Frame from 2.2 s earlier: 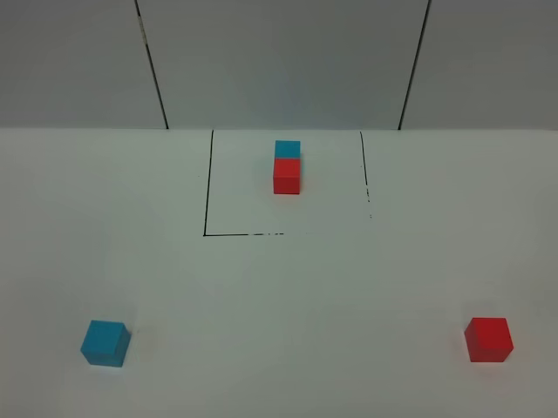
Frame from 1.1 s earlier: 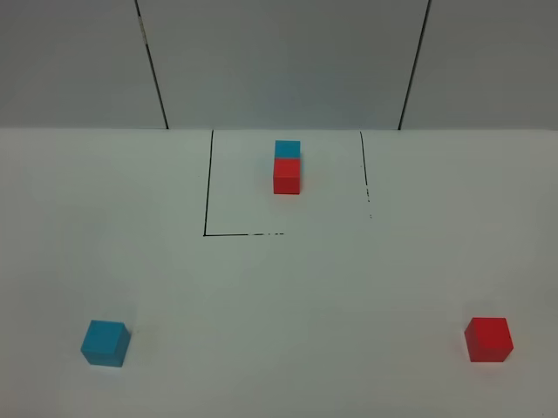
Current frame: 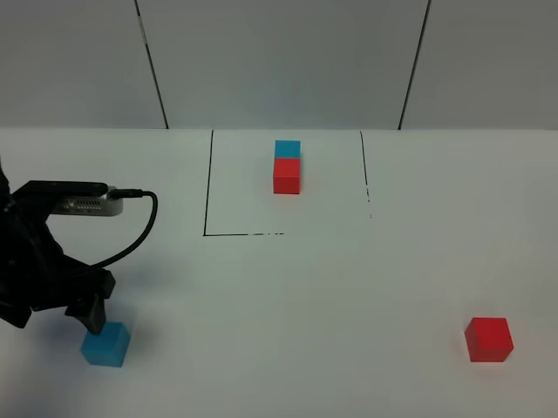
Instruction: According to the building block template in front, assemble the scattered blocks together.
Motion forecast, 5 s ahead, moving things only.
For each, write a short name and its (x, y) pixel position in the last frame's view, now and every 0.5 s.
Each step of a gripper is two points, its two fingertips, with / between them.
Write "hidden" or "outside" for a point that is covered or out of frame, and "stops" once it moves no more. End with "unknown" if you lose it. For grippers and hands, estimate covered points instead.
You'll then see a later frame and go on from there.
blue cube: (106, 343) (106, 343) (106, 343) (100, 345) (112, 315) (168, 266) (226, 263) (254, 275) (282, 286) (287, 282) (286, 286)
left gripper: (21, 326)/(97, 333) (46, 330)/(118, 337) (66, 340)/(136, 349) (71, 360)/(127, 367) (97, 324)/(121, 339) (164, 268)/(161, 300) (226, 263)/(210, 304) (255, 273)/(241, 313) (283, 284)/(273, 322) (285, 275)/(278, 322) (284, 269)/(274, 329)

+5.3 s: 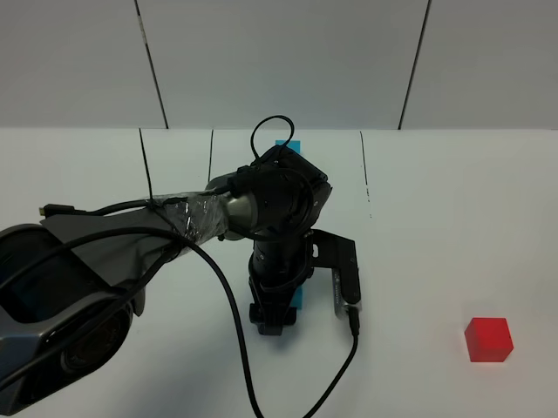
left gripper: (284, 266)/(271, 333) (278, 245)/(271, 307) (221, 205)/(242, 245) (50, 164)/(85, 188) outside outside outside outside outside outside outside

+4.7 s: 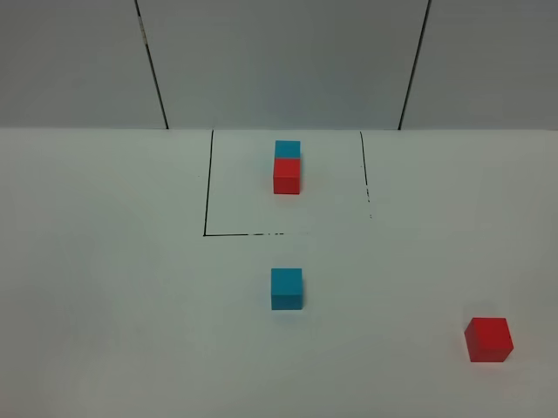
red cube: (488, 340) (488, 340) (488, 340) (488, 340) (488, 340) (488, 340) (488, 340) (485, 339) (476, 306) (415, 256) (355, 274)
right gripper: outside outside outside (554, 351)/(556, 345) (469, 337)/(537, 329) (452, 345)/(524, 338) (452, 351)/(523, 350) (467, 360)/(503, 356) (474, 336)/(486, 306) (424, 296)/(419, 256) (364, 309)/(357, 270)

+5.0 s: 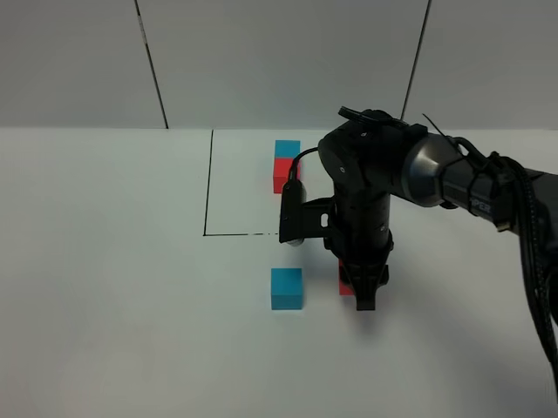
red cube: (357, 273) (336, 284) (327, 288) (320, 287) stops
right gripper: (365, 308)/(358, 269) (343, 314)/(339, 275) (332, 320)/(330, 281) (327, 321)/(324, 281) (327, 323)/(323, 283) (326, 324)/(322, 285) (344, 311)/(344, 274) (420, 257)/(436, 231) (496, 204)/(528, 188) (556, 219)/(556, 212) (533, 221)/(547, 206)

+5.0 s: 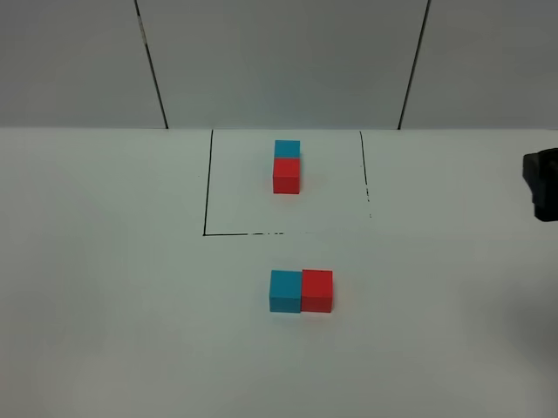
red cube: (317, 291) (317, 291) (317, 291) (317, 291) (317, 291) (317, 293) (315, 293) (312, 282) (308, 276) (297, 295) (296, 300)
right gripper: (544, 219)/(556, 206) (412, 252)/(424, 208) (343, 301)/(343, 239) (307, 328)/(306, 262) (297, 334)/(299, 268) (297, 337)/(299, 279) (297, 320)/(307, 286) (293, 292)/(319, 276) (288, 271)/(327, 271) (278, 290)/(316, 290) (277, 298)/(315, 296)

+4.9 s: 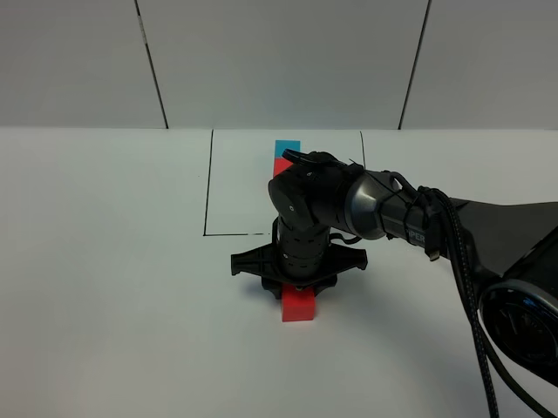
right gripper: (278, 298)/(316, 295) (264, 298)/(312, 296) (239, 286)/(322, 286) outside outside outside outside outside outside outside outside

